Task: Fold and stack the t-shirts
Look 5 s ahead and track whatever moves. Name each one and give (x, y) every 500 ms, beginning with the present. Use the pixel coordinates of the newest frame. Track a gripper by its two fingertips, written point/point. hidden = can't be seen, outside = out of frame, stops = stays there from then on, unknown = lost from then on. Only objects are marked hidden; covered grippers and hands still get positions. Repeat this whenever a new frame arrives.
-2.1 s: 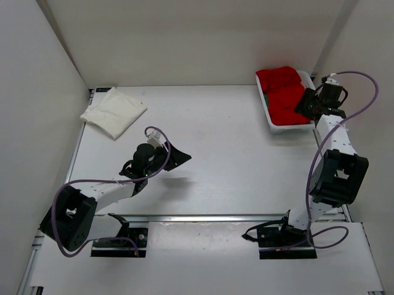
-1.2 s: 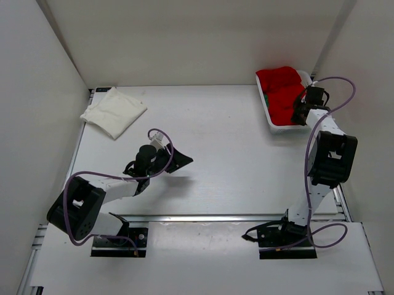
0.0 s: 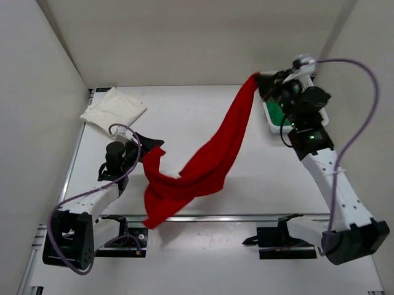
red t-shirt: (198, 165) (210, 182) (211, 182) (211, 182) (212, 182) (211, 179) (205, 148) (195, 97) (209, 137) (220, 168) (220, 168)
robot's left gripper: (157, 147)/(163, 141) (165, 150)/(173, 145) (158, 182)/(172, 180) (152, 187)/(164, 184) (156, 194)/(169, 193) (165, 194)/(165, 194) (153, 105)/(153, 105) (127, 105)/(127, 105) (152, 144)/(161, 140) (195, 153)/(206, 153) (185, 150)/(200, 151)
robot's right gripper: (256, 74)/(257, 74) (244, 121)/(244, 121) (256, 124)/(262, 126) (197, 161)/(203, 157) (193, 184)/(201, 177) (202, 169)/(202, 169) (221, 74)/(221, 74) (258, 78)/(258, 78) (242, 124)/(242, 124) (243, 155)/(243, 155) (243, 157)/(243, 157)

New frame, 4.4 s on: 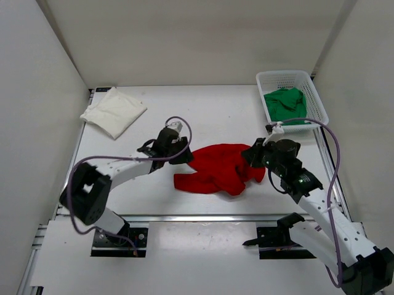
red t-shirt: (220, 168) (220, 168) (220, 168) (202, 88) (158, 93) (149, 125) (198, 143) (201, 144) (204, 142) (202, 138) (202, 138)
robot's left gripper: (184, 158)/(194, 157) (189, 155)/(203, 155) (191, 154)/(192, 154) (173, 64)/(173, 64) (98, 23)/(98, 23) (131, 17)/(131, 17) (200, 104)/(213, 100) (155, 149)/(160, 147) (154, 146)/(159, 144) (147, 138)/(155, 133) (133, 170)/(141, 164)
robot's right gripper: (242, 152)/(242, 152) (244, 157)/(244, 157) (241, 149)/(241, 149) (252, 64)/(252, 64) (195, 116)/(195, 116) (230, 101)/(230, 101) (256, 158)/(256, 158) (255, 161)/(255, 161) (259, 173)/(259, 173) (250, 183)/(259, 188) (247, 174)/(257, 177)

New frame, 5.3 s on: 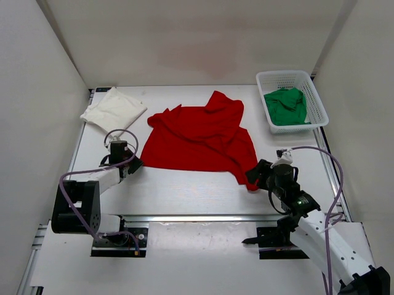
red t-shirt: (202, 138) (202, 138) (203, 138) (203, 138) (198, 125) (190, 124) (202, 140) (205, 81) (201, 86) (198, 122) (198, 134)
robot's left gripper: (140, 164)/(142, 162) (142, 160)/(142, 160) (151, 155)/(151, 155) (152, 156)/(152, 156) (152, 115)/(152, 115) (85, 51)/(85, 51) (131, 104)/(131, 104) (118, 43)/(118, 43) (106, 73)/(106, 73) (125, 165)/(125, 165) (127, 164)/(127, 164)
robot's right gripper: (247, 173)/(256, 175) (254, 179)/(263, 182) (260, 183)/(266, 186) (256, 184)/(257, 185) (261, 146)/(261, 146) (277, 60)/(277, 60) (281, 60)/(281, 60) (280, 24)/(280, 24) (291, 60)/(291, 60) (262, 169)/(262, 169) (264, 178)/(264, 178)

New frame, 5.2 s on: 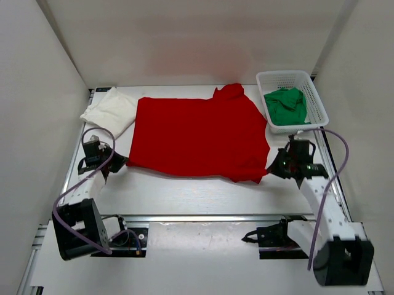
red t-shirt: (199, 135) (200, 128) (200, 124) (200, 124) (200, 125) (201, 129) (201, 137) (202, 146) stops
robot's left gripper: (127, 159)/(127, 159) (126, 142)/(126, 142) (126, 138)/(130, 132) (129, 160)/(133, 153) (134, 151)/(134, 150) (130, 157)/(130, 156) (128, 182)/(137, 169) (163, 157)/(166, 156) (183, 171)/(186, 170) stops
robot's right gripper: (267, 169)/(267, 169) (257, 124)/(257, 124) (250, 108)/(254, 109) (253, 149)/(253, 149) (262, 149)/(265, 151) (268, 163)/(268, 163) (267, 178)/(272, 183) (248, 157)/(248, 157) (234, 163)/(234, 163) (228, 155)/(228, 155) (230, 152)/(230, 152)

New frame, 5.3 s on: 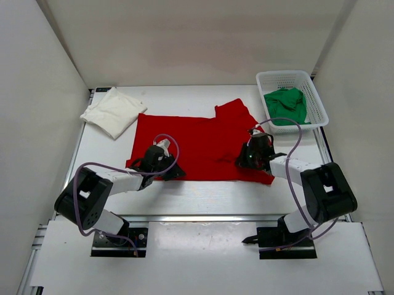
red t-shirt: (202, 146) (200, 145) (208, 147) (213, 148) (213, 148) (211, 146) (208, 148) (206, 152) stops
robot's left gripper: (183, 174)/(185, 173) (176, 177)/(178, 176) (170, 177)/(172, 176) (184, 175)/(186, 175) (183, 175)/(185, 174) (180, 172)/(183, 171) (171, 169)/(174, 167) (148, 176)/(150, 174) (150, 159)/(154, 155) (141, 128)/(145, 125) (134, 124)/(140, 120)
robot's right gripper: (235, 163)/(235, 163) (229, 158)/(229, 158) (249, 164)/(249, 164) (238, 166)/(242, 166) (235, 161)/(235, 161) (223, 139)/(227, 139) (245, 165)/(247, 165) (268, 179)/(268, 179) (257, 158)/(259, 159) (225, 165)/(225, 165) (228, 167)/(228, 167)

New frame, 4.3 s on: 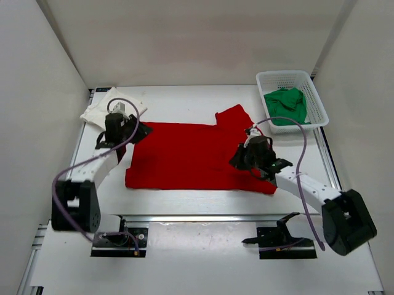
red t-shirt: (204, 154) (204, 154) (204, 154) (204, 154) (204, 154) (204, 154) (203, 156) (202, 161) (202, 166) stops
robot's left gripper: (147, 132)/(151, 128) (135, 127)/(142, 122) (137, 124)/(142, 121) (141, 125)/(141, 125) (141, 117)/(141, 117) (142, 118)/(142, 118) (136, 119)/(136, 119) (133, 129)/(133, 129) (128, 145)/(129, 144) (136, 141)/(139, 138) (134, 151)/(136, 148)
robot's right gripper: (230, 162)/(230, 162) (226, 168)/(226, 168) (228, 164)/(228, 164) (229, 119)/(237, 120) (233, 99)/(240, 100) (240, 106)/(241, 106) (245, 108)/(245, 108) (261, 145)/(261, 145) (262, 167)/(262, 167) (255, 163)/(258, 163) (234, 162)/(237, 161)

